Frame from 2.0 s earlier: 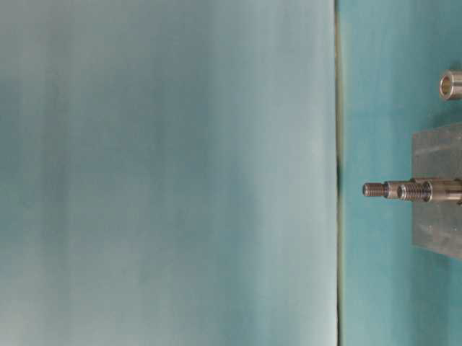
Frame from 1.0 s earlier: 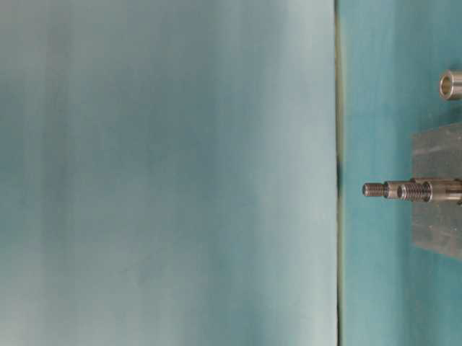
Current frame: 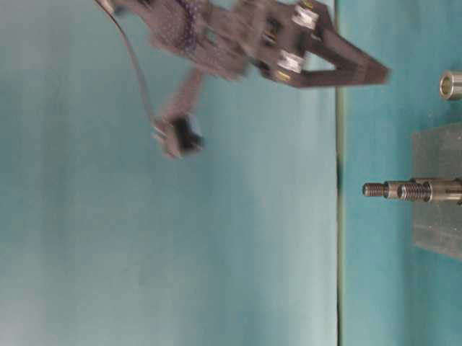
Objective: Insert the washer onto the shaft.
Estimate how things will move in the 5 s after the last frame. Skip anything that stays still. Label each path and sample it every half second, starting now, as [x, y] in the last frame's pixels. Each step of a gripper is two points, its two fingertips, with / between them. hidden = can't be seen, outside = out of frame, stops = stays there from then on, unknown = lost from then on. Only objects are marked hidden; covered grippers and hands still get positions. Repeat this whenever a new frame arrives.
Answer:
small metal washer: [452, 85] [452, 85] [452, 85] [441, 89] [414, 99] [380, 120] [337, 170] [352, 183] [365, 187] [372, 188] [379, 189]
robot's right gripper: [378, 81]/[352, 80] [426, 96]/[392, 96] [459, 100]/[419, 101] [460, 99]/[430, 100] [449, 97]/[433, 97] [374, 133]/[364, 132] [330, 189]/[322, 185] [351, 207]/[341, 203] [360, 201]/[350, 197] [355, 206]/[346, 202] [370, 206]/[345, 196]

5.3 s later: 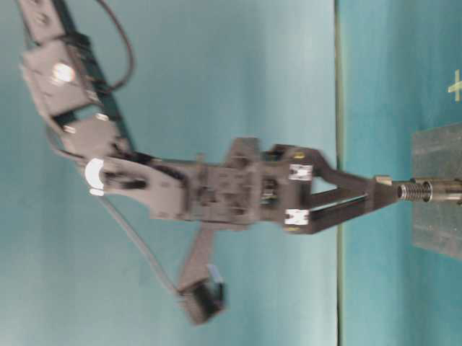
small metal washer: [383, 190] [397, 190] [406, 190] [406, 190] [406, 190] [406, 190] [406, 190] [406, 190] [406, 190] [406, 190] hidden
large metal washer: hidden hidden hidden hidden hidden hidden hidden [423, 105] [407, 152] [402, 191] [416, 191]
robot's right gripper: [386, 204]/[359, 194] [404, 207]/[381, 196] [372, 196]/[352, 185] [317, 125]/[310, 126] outside/[443, 84] outside outside [461, 83]/[445, 89] [369, 178]/[360, 178] [399, 194]/[387, 193] [416, 194]/[402, 193]

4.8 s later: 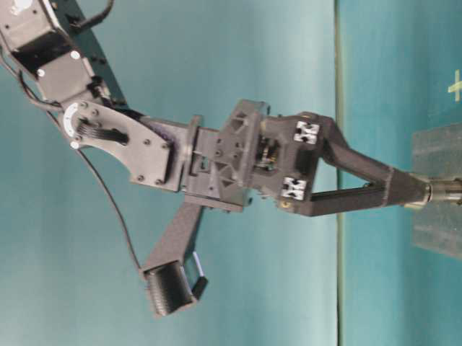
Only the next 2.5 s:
large metal washer: [416, 191] [423, 191] [450, 192] stops
robot's right gripper: [413, 194]/[399, 193] [422, 192]/[397, 191] [459, 189]/[419, 187] [431, 211]/[396, 205] outside/[418, 203] unknown

